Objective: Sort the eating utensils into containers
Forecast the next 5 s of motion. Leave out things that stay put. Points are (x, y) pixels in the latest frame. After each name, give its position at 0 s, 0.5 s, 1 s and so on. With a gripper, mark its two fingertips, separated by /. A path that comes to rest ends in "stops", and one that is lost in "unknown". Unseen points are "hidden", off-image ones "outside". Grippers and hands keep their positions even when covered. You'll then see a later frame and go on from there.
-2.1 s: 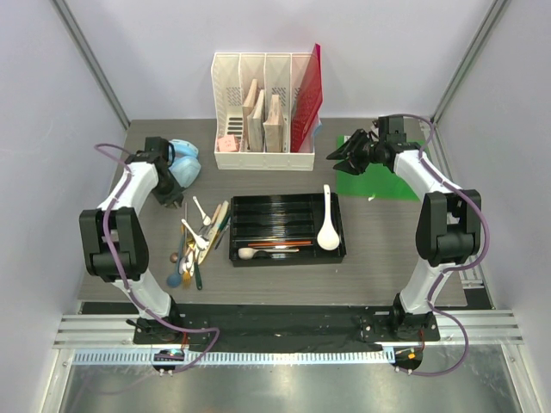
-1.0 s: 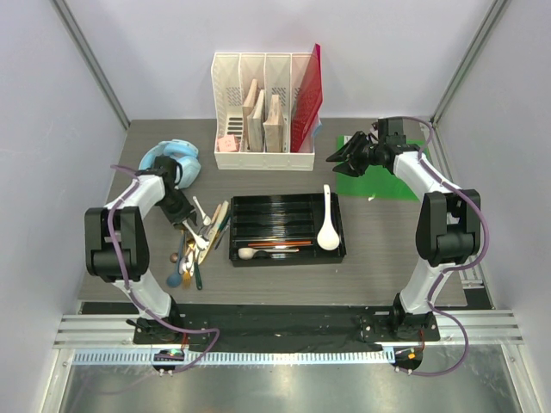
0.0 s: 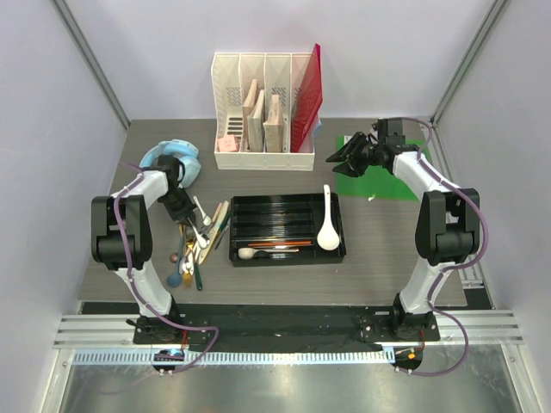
small white spoon: (197, 234) (201, 224) (223, 221) (246, 222) (270, 228) (275, 237) (264, 221) (267, 216) (266, 215) (270, 214) (271, 225)
robot's left gripper: (195, 225)/(195, 225) (197, 212)/(197, 212) (214, 207)/(214, 207) (234, 203)/(234, 203) (264, 216)/(264, 216) (264, 232)/(264, 232) (247, 214)/(247, 214) (252, 208)/(252, 208) (249, 208)/(249, 208) (255, 209)/(255, 209) (256, 223)/(256, 223)
robot's right gripper: (327, 161)/(333, 169) (327, 164)/(332, 173) (328, 167)/(334, 174) (331, 182)/(335, 189) (333, 181)/(337, 188) (345, 183)/(350, 190) (344, 199)/(349, 206) (343, 204)/(348, 211) (343, 206)/(348, 213) stops

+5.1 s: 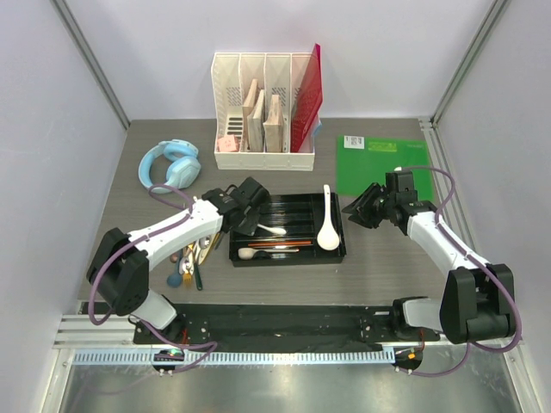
robot's left gripper: (256, 223)/(256, 223) (259, 228)/(259, 228) (263, 221)/(263, 221) (261, 227)/(261, 227) (265, 231)/(266, 226) (258, 222)/(263, 209) (188, 230)/(198, 213) (176, 254)/(190, 239) (169, 258)/(183, 248) (171, 259)/(184, 250) (175, 260)/(181, 257)

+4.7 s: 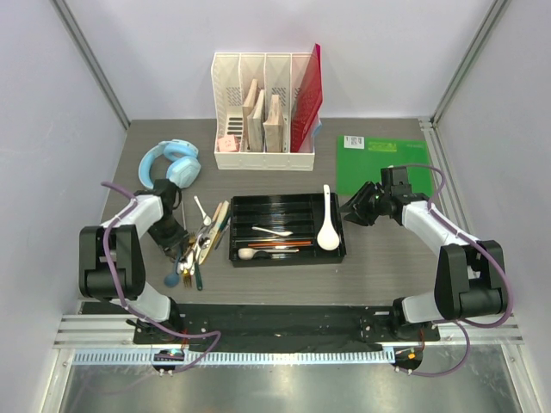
blue spoon: (176, 266) (182, 269) (181, 270) (179, 270) (181, 270) (183, 270) (188, 263) (203, 240) (244, 217) (273, 203) (277, 210)
robot's left gripper: (174, 257)/(183, 251) (176, 261)/(180, 258) (174, 250)/(175, 249) (172, 254)/(177, 251) (177, 264)/(181, 261) (180, 263)/(182, 262) (180, 261)/(180, 261) (189, 233)/(189, 233) (242, 210)/(242, 209) (259, 195)/(259, 195) (266, 214)/(266, 214)

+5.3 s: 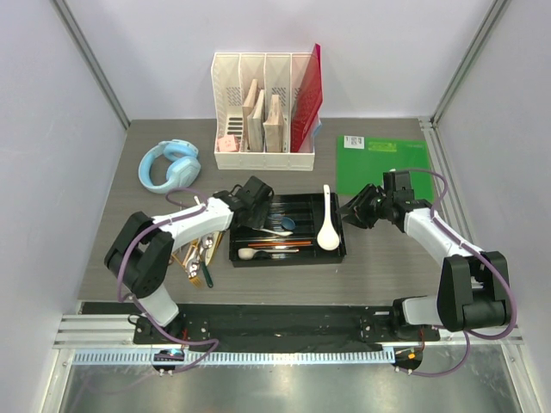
robot's left gripper: (266, 216)/(266, 216) (273, 224)/(273, 223) (270, 225)/(270, 225) (270, 227)/(270, 227) (269, 237)/(270, 235) (267, 238)/(273, 224) (225, 201)/(232, 186) (187, 255)/(196, 241) (191, 253)/(202, 243) (199, 242)/(211, 234) (205, 228)/(217, 222)

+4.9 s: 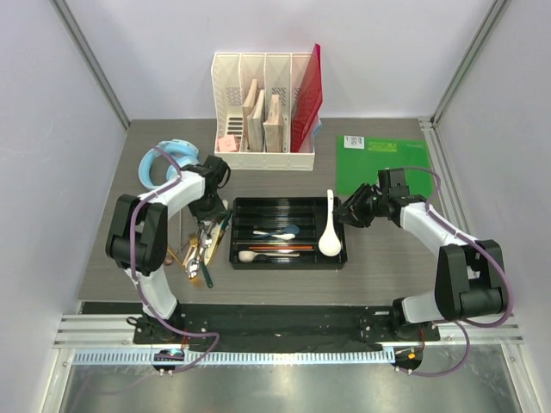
silver spoon: (209, 231) (205, 230) (201, 229) (200, 228) (197, 229) (200, 226) (201, 225) (201, 225) (201, 226) (201, 228) (209, 223)
robot's left gripper: (205, 228)/(217, 222) (205, 227)/(216, 222) (197, 226)/(207, 221) (194, 226)/(205, 222) (196, 230)/(200, 229) (203, 227)/(203, 227) (204, 200)/(208, 198) (202, 221)/(208, 218) (198, 227)/(204, 224) (202, 227)/(202, 227) (207, 214)/(207, 214)

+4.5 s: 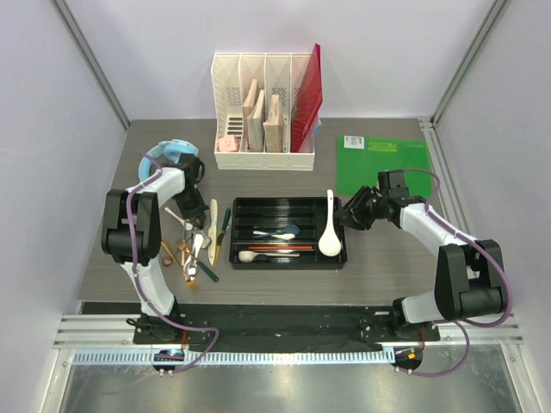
silver spoon: (201, 228) (210, 222) (228, 219) (276, 225) (278, 227) (280, 229) (284, 224) (280, 220) (272, 225) (277, 229) (273, 232)
robot's left gripper: (202, 227)/(202, 227) (207, 211)/(207, 211) (224, 212)/(224, 212) (272, 214)/(272, 214) (266, 227)/(266, 227) (273, 221)/(273, 221) (280, 211)/(280, 211) (266, 216)/(266, 216) (258, 216)/(258, 216) (271, 217)/(271, 217) (272, 223)/(272, 223)
robot's right gripper: (334, 215)/(340, 222) (334, 215)/(340, 222) (334, 215)/(340, 222) (334, 214)/(339, 220) (333, 216)/(338, 223) (328, 218)/(333, 225) (327, 220)/(333, 226) (326, 224)/(331, 230) (323, 221)/(328, 227) stops

